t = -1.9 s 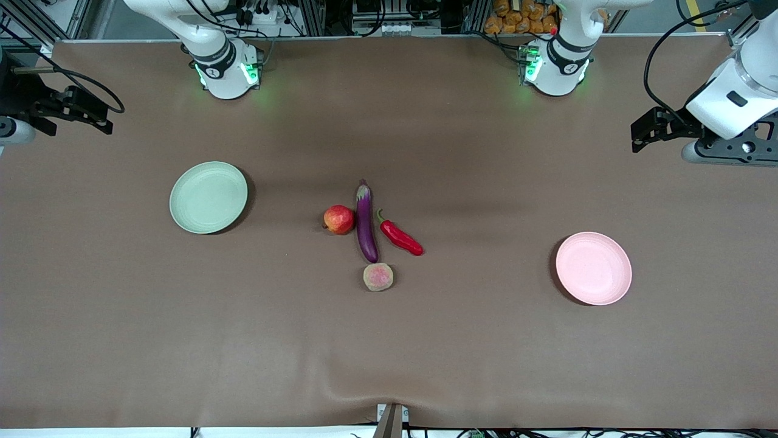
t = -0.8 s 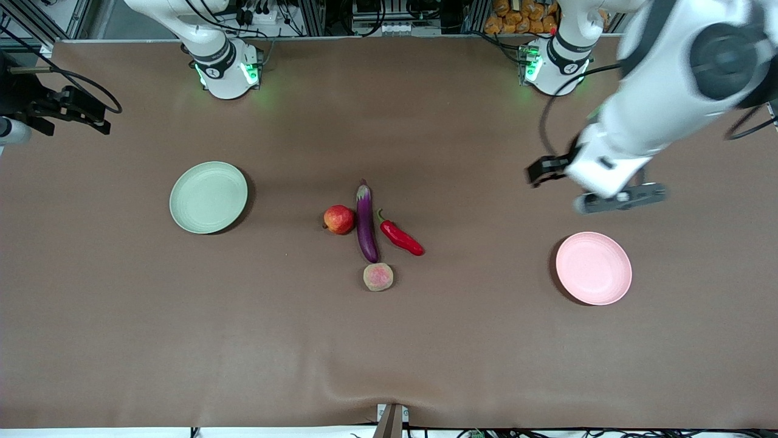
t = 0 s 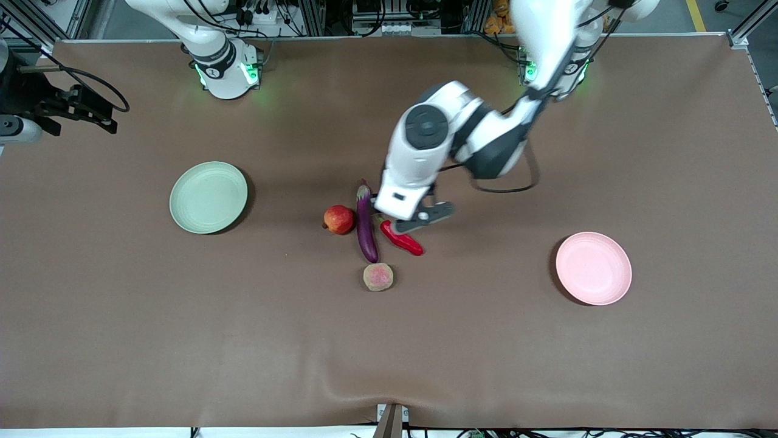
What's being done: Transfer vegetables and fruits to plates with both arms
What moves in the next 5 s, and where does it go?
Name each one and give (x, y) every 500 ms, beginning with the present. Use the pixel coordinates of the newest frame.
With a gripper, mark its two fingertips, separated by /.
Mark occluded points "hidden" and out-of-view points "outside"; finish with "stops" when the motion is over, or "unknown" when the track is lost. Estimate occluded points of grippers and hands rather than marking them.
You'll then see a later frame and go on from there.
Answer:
purple eggplant: (366, 224) (366, 224) (366, 224) (366, 224) (362, 225) (388, 221) (472, 241) hidden (604, 269) (605, 262) (594, 258)
robot's left gripper: (378, 214)/(412, 201) (350, 235)/(377, 220) (355, 239)/(378, 220) (356, 241)/(375, 225) (357, 242)/(367, 233) (366, 232)/(377, 223) (477, 271)/(489, 262) (552, 285)/(567, 280) (595, 289)/(610, 287) (595, 281)/(609, 280) (585, 275)/(599, 274)
robot's right gripper: (62, 131)/(114, 128) (60, 131)/(112, 129) (60, 131)/(112, 129) (60, 131)/(112, 129) (78, 147)/(127, 144) (118, 163)/(164, 158) (221, 184)/(259, 192) (305, 213)/(334, 230) (319, 216)/(345, 235) (335, 213)/(361, 231) (337, 215)/(359, 232)

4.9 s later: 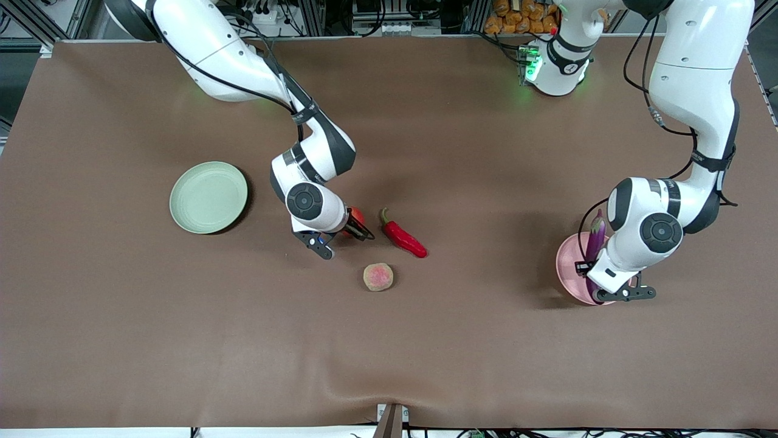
red pomegranate: (351, 223) (319, 219) (267, 210) (215, 201) (186, 198) (184, 202) hidden hidden hidden hidden (184, 206)
red chili pepper: (405, 238) (405, 238) (405, 238) (405, 238) (405, 238) (405, 238) (405, 239) (405, 239) (405, 240) (465, 247) (531, 253)
robot's left gripper: (585, 275)/(598, 274) (577, 275)/(609, 273) (577, 279)/(612, 277) (547, 277)/(583, 272) (457, 258)/(488, 241) (409, 245)/(431, 222) (402, 247)/(421, 223) (395, 250)/(414, 226) (401, 249)/(408, 240) (441, 250)/(451, 243) (528, 272)/(541, 269)
robot's right gripper: (337, 214)/(360, 232) (305, 216)/(330, 230) (199, 204)/(230, 211) (179, 199)/(206, 200) (171, 199)/(199, 198) (172, 203)/(201, 204) (214, 201)/(245, 209) (233, 201)/(264, 214) (263, 203)/(291, 224) (292, 223)/(315, 248) (356, 243)/(374, 270)

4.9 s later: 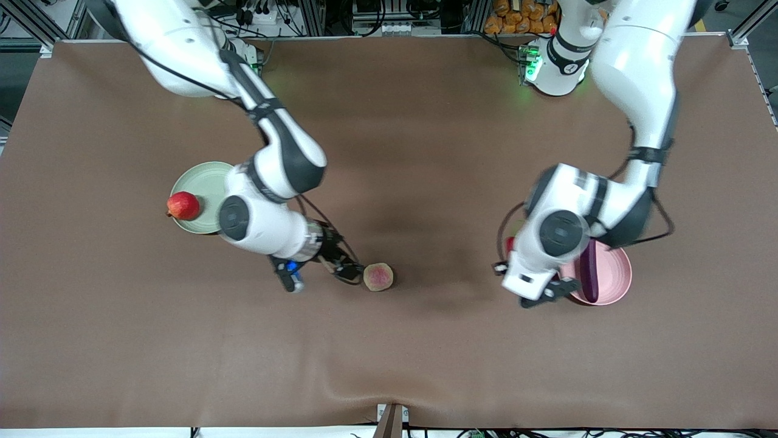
red chili pepper: (520, 253) (562, 255) (603, 256) (617, 259) (612, 263) (608, 267) stops
pale pink peach: (378, 276) (378, 276) (378, 276) (347, 270) (294, 259) (241, 248) (221, 216) (210, 184) (195, 180) stops
robot's left gripper: (507, 268)/(519, 264) (588, 273)/(602, 273) (622, 262)/(636, 264) (604, 262)/(617, 264) (597, 264)/(623, 269) (589, 275)/(628, 282) (589, 263)/(633, 268) (581, 228)/(628, 231) (618, 177)/(668, 179) (635, 153)/(687, 154) (654, 150)/(707, 153)
robot's right gripper: (340, 241)/(359, 268) (363, 249)/(383, 273) (362, 261)/(380, 285) (371, 266)/(386, 285) (337, 263)/(354, 281) (234, 242)/(258, 253) (202, 210)/(224, 215) (197, 194)/(226, 200) (156, 203)/(189, 208) (100, 181)/(141, 184) (62, 116)/(114, 116)

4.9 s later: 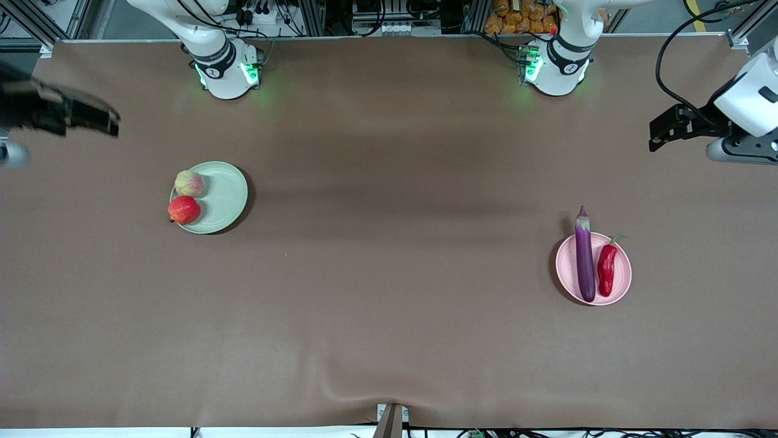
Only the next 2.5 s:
robot's left gripper: (652, 148)/(705, 152) (642, 149)/(695, 152) (628, 145)/(681, 148) (636, 147)/(688, 149) (639, 147)/(692, 149) (647, 148)/(700, 149)
robot's right gripper: (67, 130)/(116, 130) (56, 132)/(108, 128) (33, 139)/(84, 133) (38, 130)/(89, 124) stops

